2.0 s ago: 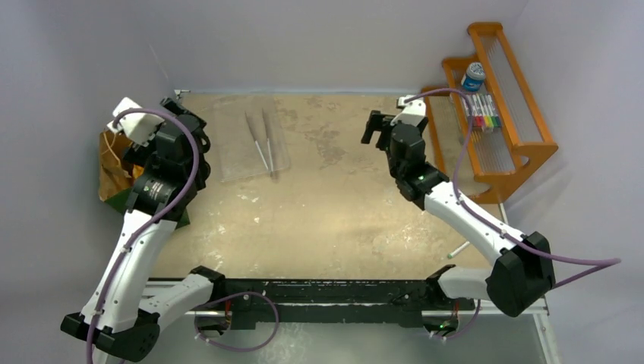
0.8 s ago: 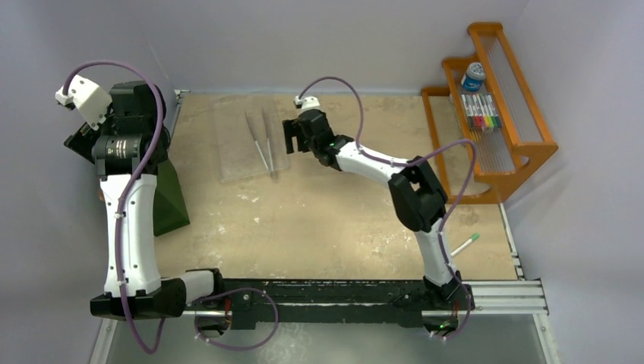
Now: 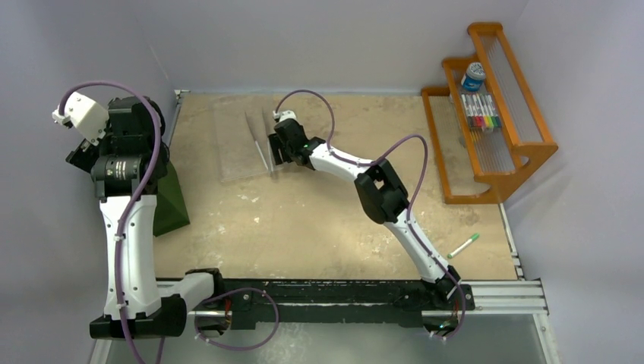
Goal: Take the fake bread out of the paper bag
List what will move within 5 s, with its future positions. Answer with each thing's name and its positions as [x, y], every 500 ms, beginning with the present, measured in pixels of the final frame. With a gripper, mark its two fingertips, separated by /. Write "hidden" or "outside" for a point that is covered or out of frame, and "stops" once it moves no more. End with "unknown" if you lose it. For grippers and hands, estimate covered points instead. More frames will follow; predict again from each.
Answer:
clear plastic tray: [251, 139] [251, 141] [283, 137] [320, 135] [344, 136] [349, 137] stops
metal tongs: [264, 143] [265, 142] [295, 142] [332, 144] [356, 146] [362, 148] stops
robot's left gripper: [102, 164]/[128, 130] [106, 164]/[130, 130] [115, 167]/[139, 134] [121, 167]/[145, 135] [108, 157]/[134, 127] [106, 157]/[137, 132] [96, 173]/[128, 142] [82, 184]/[107, 152] [87, 187]/[111, 159] [87, 189]/[108, 159] [94, 189]/[115, 160]
robot's right gripper: [279, 156]/[297, 151] [288, 154]/[289, 154] [317, 156]/[318, 156] [355, 159]/[357, 159] [379, 165]/[380, 165] stops

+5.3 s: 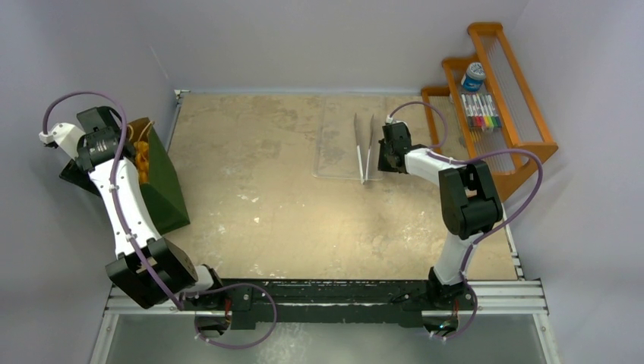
green paper bag: [144, 181] [147, 180] [165, 170] [212, 155] [239, 155] stops
orange fake bread: [136, 164] [139, 164] [165, 157] [219, 148] [249, 150] [253, 151] [255, 151] [258, 151] [259, 151] stops
metal tongs: [363, 148] [363, 148] [365, 150] [365, 152] [364, 152] [364, 152] [364, 152] [365, 152] [366, 153] [366, 154] [343, 177]
robot's left gripper: [99, 193]/[115, 170] [109, 185]/[110, 184] [120, 167]/[120, 167] [197, 127]/[197, 127] [225, 132]/[225, 132] [226, 133]/[227, 133] [232, 137]/[233, 136] [240, 136]/[240, 136] [242, 139]/[242, 139] [244, 140]/[244, 140] [247, 142]/[247, 142]
robot's right gripper: [381, 167]/[384, 167] [381, 167]/[384, 167] [381, 170]/[384, 170] [381, 164]/[392, 166] [363, 158]/[383, 159] [361, 158]/[381, 158] [360, 159]/[379, 160] [357, 160]/[375, 160] [362, 156]/[371, 156] [361, 157]/[369, 157] [347, 178]/[356, 175]

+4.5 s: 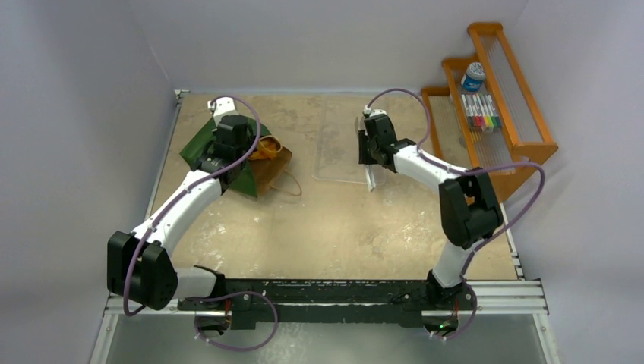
green paper bag: [238, 157] [238, 157] [239, 157] [241, 159] [243, 160] [244, 161] [245, 163] stops
orange fake bread: [262, 151] [263, 152] [265, 154] [267, 157] [268, 158] [269, 159] [271, 162] [272, 164] [273, 165] stops
metal tongs: [366, 154] [342, 179] [319, 201] [307, 197] [302, 193] [301, 194] [299, 196] [298, 200] [301, 196] [302, 198] [301, 202]
robot's left gripper: [244, 140]/[244, 140] [247, 142]/[247, 142] [250, 144]/[250, 144] [252, 146]/[252, 146] [251, 147]/[252, 147] [254, 149]/[255, 149] [258, 152]/[258, 152] [262, 156]/[262, 156] [260, 156]/[260, 156] [262, 157]/[262, 157] [267, 160]/[267, 160]
robot's right gripper: [361, 157]/[368, 157] [347, 178]/[356, 176] [315, 206]/[323, 203] [297, 198]/[305, 194] [298, 196]/[306, 192] [299, 197]/[308, 193] [295, 197]/[305, 193] [295, 201]/[304, 198] [297, 199]/[305, 196] [299, 200]/[306, 198] [297, 204]/[306, 201]

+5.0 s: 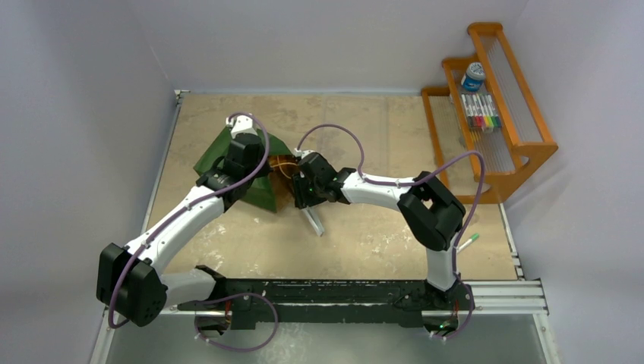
metal tongs: [301, 202] [301, 203] [305, 204] [318, 206] [321, 211] [312, 211] [312, 208] [318, 205] stops
robot's right gripper: [296, 204]/[306, 201] [297, 203]/[304, 201] [303, 201]/[303, 201] [315, 201]/[315, 201] [318, 208]/[319, 208] [309, 213]/[316, 209] [309, 208]/[318, 205] [314, 205]/[323, 202] [320, 210]/[329, 207] [317, 205]/[326, 202] [314, 206]/[323, 202]

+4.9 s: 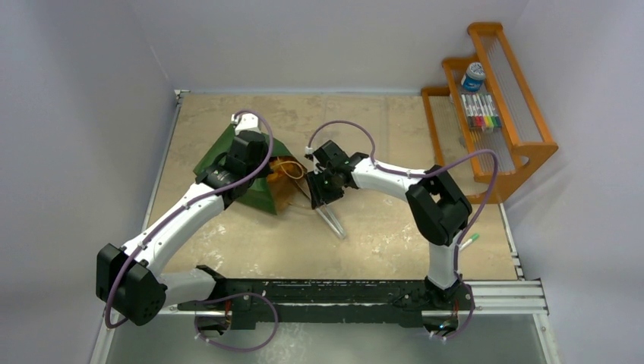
metal tongs: [319, 206] [315, 206] [311, 207] [309, 215] [307, 224] [308, 225] [308, 225] [308, 225] [305, 226] [304, 227] [310, 228]
robot's right gripper: [314, 206]/[323, 203] [311, 207]/[320, 203] [307, 209]/[316, 205] [305, 211]/[313, 207] [305, 212]/[314, 207] [308, 225]/[318, 218] [297, 231]/[314, 220] [300, 231]/[323, 216] [290, 230]/[310, 216] [289, 226]/[307, 215] [307, 233]/[321, 225]

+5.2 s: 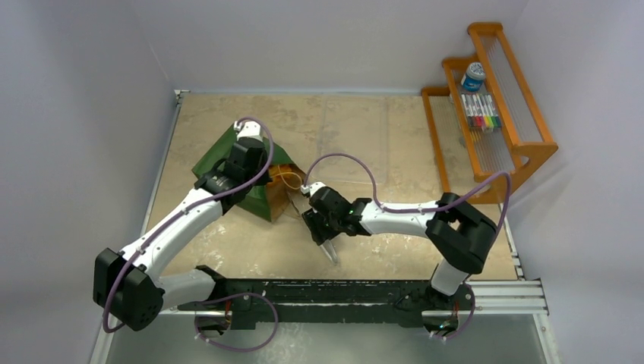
metal tongs: [315, 228] [311, 228] [311, 228] [312, 222] [308, 212] [312, 215] [314, 206] [313, 204] [313, 200] [317, 199] [327, 206]
robot's left gripper: [266, 170]/[266, 170] [266, 170]/[266, 170] [267, 172]/[267, 172] [267, 173]/[267, 173] [267, 174]/[267, 174] [267, 174]/[267, 174] [267, 174]/[268, 174] [269, 174]/[269, 174] [270, 174]/[270, 174] [266, 162]/[267, 162] [267, 151]/[268, 151]
robot's right gripper: [314, 238]/[327, 229] [308, 231]/[319, 222] [308, 237]/[323, 224] [312, 232]/[319, 226] [308, 219]/[317, 213] [314, 222]/[322, 216] [314, 209]/[323, 204] [313, 209]/[321, 203] [315, 203]/[316, 203] [318, 200]/[319, 200] [329, 210]/[330, 209]

